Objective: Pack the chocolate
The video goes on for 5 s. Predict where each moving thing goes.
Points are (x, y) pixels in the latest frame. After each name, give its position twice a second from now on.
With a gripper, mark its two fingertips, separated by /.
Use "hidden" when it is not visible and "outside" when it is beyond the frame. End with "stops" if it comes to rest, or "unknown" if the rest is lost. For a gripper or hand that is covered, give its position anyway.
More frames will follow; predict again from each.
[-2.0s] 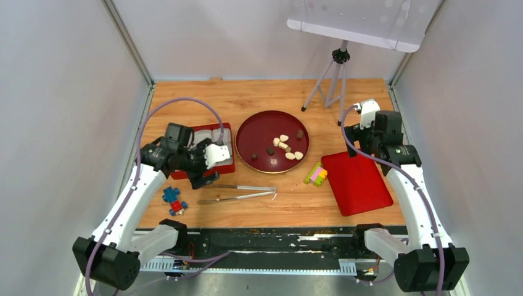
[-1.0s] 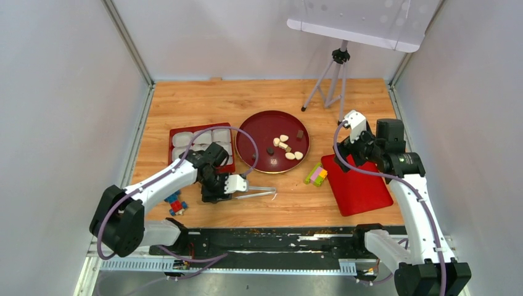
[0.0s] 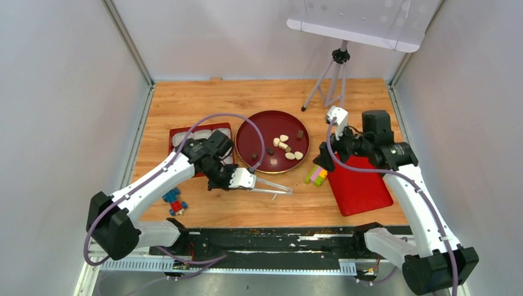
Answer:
metal tongs: (255, 186) (271, 169) (276, 162) (279, 159) (281, 155) (282, 155) (284, 159) (287, 158) (289, 156) stops
robot's left gripper: (229, 190)/(229, 190) (246, 178)/(246, 178) (249, 172)/(249, 172) (253, 168)/(253, 168) (257, 162)/(257, 162) (256, 158)/(256, 165) (245, 145)/(247, 160) (260, 157)/(260, 168) (266, 160)/(266, 163) stops
robot's right gripper: (313, 161)/(326, 143) (281, 158)/(286, 134) (278, 166)/(278, 141) (278, 165)/(279, 145) (279, 159)/(279, 152) (281, 159)/(281, 154) (288, 163)/(289, 158) (288, 163)/(288, 158) (288, 160)/(288, 155) (284, 157)/(285, 148) (287, 165)/(288, 153)

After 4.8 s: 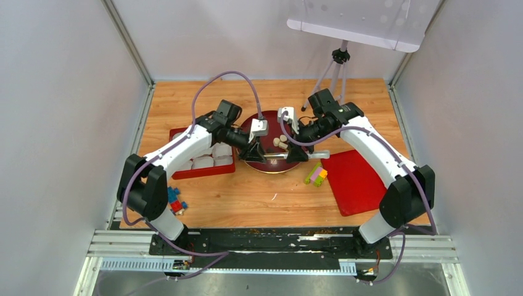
metal tongs: (291, 155) (291, 153) (294, 157) (301, 148) (313, 134) (313, 135) (311, 138) (311, 141) (305, 137) (280, 133) (257, 129)
white heart chocolate: (284, 137) (284, 137) (284, 137) (284, 137) (284, 137) (284, 137) (284, 137) (284, 137) (277, 135) (252, 131) (229, 128)
robot's left gripper: (267, 159)/(267, 162) (267, 157)/(266, 160) (252, 143)/(255, 162) (220, 126)/(234, 143) (210, 127)/(228, 139) (214, 131)/(230, 143) (213, 132)/(230, 144) (214, 132)/(230, 144) (211, 133)/(227, 144) (164, 136)/(189, 137) (158, 148)/(183, 145)
robot's right gripper: (286, 162)/(287, 151) (288, 160)/(288, 157) (295, 164)/(296, 157) (301, 162)/(304, 154) (314, 140)/(319, 135) (314, 144)/(318, 138) (312, 146)/(317, 139) (313, 148)/(318, 142) (310, 141)/(314, 135) (278, 134)/(281, 127) (260, 137)/(263, 130)

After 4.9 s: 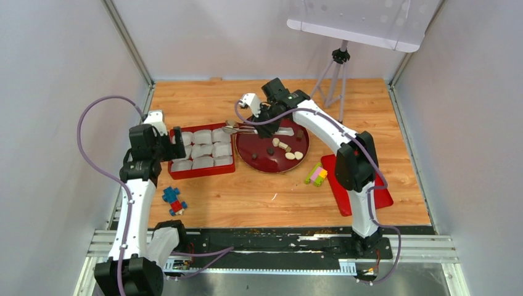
metal tongs: (258, 129) (251, 129) (247, 130) (246, 131) (246, 126) (278, 129) (297, 138) (300, 140) (299, 135) (280, 124) (243, 124)
white heart chocolate: (230, 128) (222, 128) (219, 131) (222, 134) stops
white heart chocolate: (276, 141) (276, 141) (276, 141) (276, 141) (276, 141) (276, 141) (276, 141) (276, 141) (274, 136) (252, 125) (211, 125)
robot's left gripper: (158, 148)/(182, 145) (161, 148)/(185, 145) (162, 147)/(186, 144) (164, 146)/(187, 144) (165, 145)/(189, 143) (177, 140)/(199, 141) (184, 138)/(205, 143) (184, 139)/(205, 144) (184, 139)/(205, 143) (174, 140)/(197, 143) (160, 140)/(185, 142)
robot's right gripper: (261, 137)/(264, 130) (253, 136)/(256, 129) (250, 139)/(253, 132) (249, 138)/(252, 131) (248, 134)/(251, 128) (277, 132)/(280, 127) (301, 149)/(305, 141) (302, 147)/(306, 139) (302, 146)/(305, 140) (284, 129)/(287, 123) (242, 132)/(244, 126)

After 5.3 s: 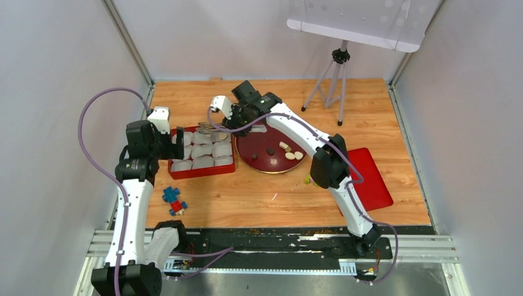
metal tongs: (232, 128) (227, 129) (239, 130) (278, 131) (296, 150) (295, 151) (294, 145) (296, 145) (298, 148) (298, 146) (290, 132)
white heart chocolate: (202, 130) (199, 136) (197, 140) (197, 140) (197, 140) (197, 140) (197, 140) (197, 140) (197, 140) (198, 139) (201, 138)
dark chocolate piece: (270, 150) (270, 150) (270, 150) (270, 150) (270, 150) (270, 150) (270, 150) (270, 150) (271, 150) (271, 145) (261, 130)
robot's left gripper: (156, 143)/(182, 145) (157, 145)/(182, 147) (158, 142)/(183, 144) (162, 138)/(186, 139) (164, 137)/(188, 138) (165, 138)/(189, 139) (163, 139)/(187, 139) (161, 150)/(184, 148) (160, 153)/(183, 149) (167, 155)/(188, 150) (174, 150)/(194, 146)
robot's right gripper: (236, 135)/(237, 128) (229, 137)/(231, 131) (235, 134)/(236, 129) (280, 136)/(281, 131) (298, 155)/(300, 149) (298, 158)/(301, 151) (295, 150)/(299, 143) (298, 151)/(302, 143) (301, 156)/(304, 150) (301, 154)/(304, 148) (294, 137)/(298, 131)

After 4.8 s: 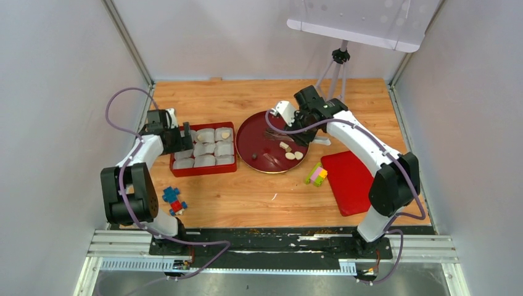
metal tongs: (297, 138) (274, 125) (241, 132) (228, 132) (215, 136) (214, 135) (220, 135) (226, 135) (230, 135) stops
dark chocolate piece: (269, 137) (243, 123) (210, 132) (197, 132) (186, 135) stops
robot's left gripper: (172, 151)/(192, 147) (176, 149)/(196, 145) (153, 135)/(177, 131) (149, 141)/(175, 137) (148, 148)/(174, 144) (147, 147)/(173, 144) (147, 147)/(173, 144) (148, 147)/(174, 144) (152, 146)/(177, 143) stops
robot's right gripper: (298, 144)/(301, 138) (275, 132)/(278, 126) (246, 140)/(248, 133) (231, 138)/(233, 132) (219, 141)/(221, 134) (218, 139)/(220, 133) (217, 140)/(220, 132) (224, 141)/(226, 135) (232, 138)/(233, 134) (235, 139)/(236, 135) (238, 137)/(240, 133)

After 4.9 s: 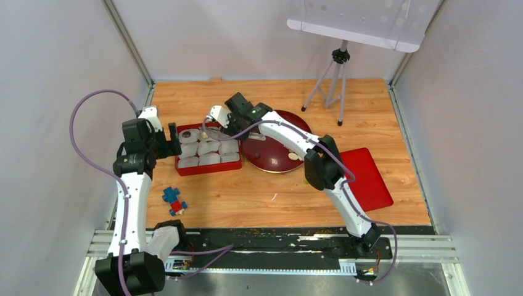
metal tongs: (233, 135) (236, 132) (250, 127) (288, 140) (289, 146) (287, 146) (282, 139) (267, 136) (255, 139) stops
round brown chocolate: (257, 155) (257, 155) (257, 155) (257, 155) (257, 155) (257, 154) (253, 145) (237, 143) (226, 145) stops
robot's left gripper: (154, 148)/(179, 144) (155, 149)/(180, 145) (158, 147)/(182, 143) (163, 144)/(186, 141) stops
robot's right gripper: (238, 138)/(239, 133) (238, 135)/(240, 130) (255, 129)/(256, 124) (292, 151)/(294, 143) (291, 151)/(293, 143) (290, 154)/(291, 145) (286, 148)/(288, 142) (268, 136)/(270, 130) (260, 145)/(261, 139) stops

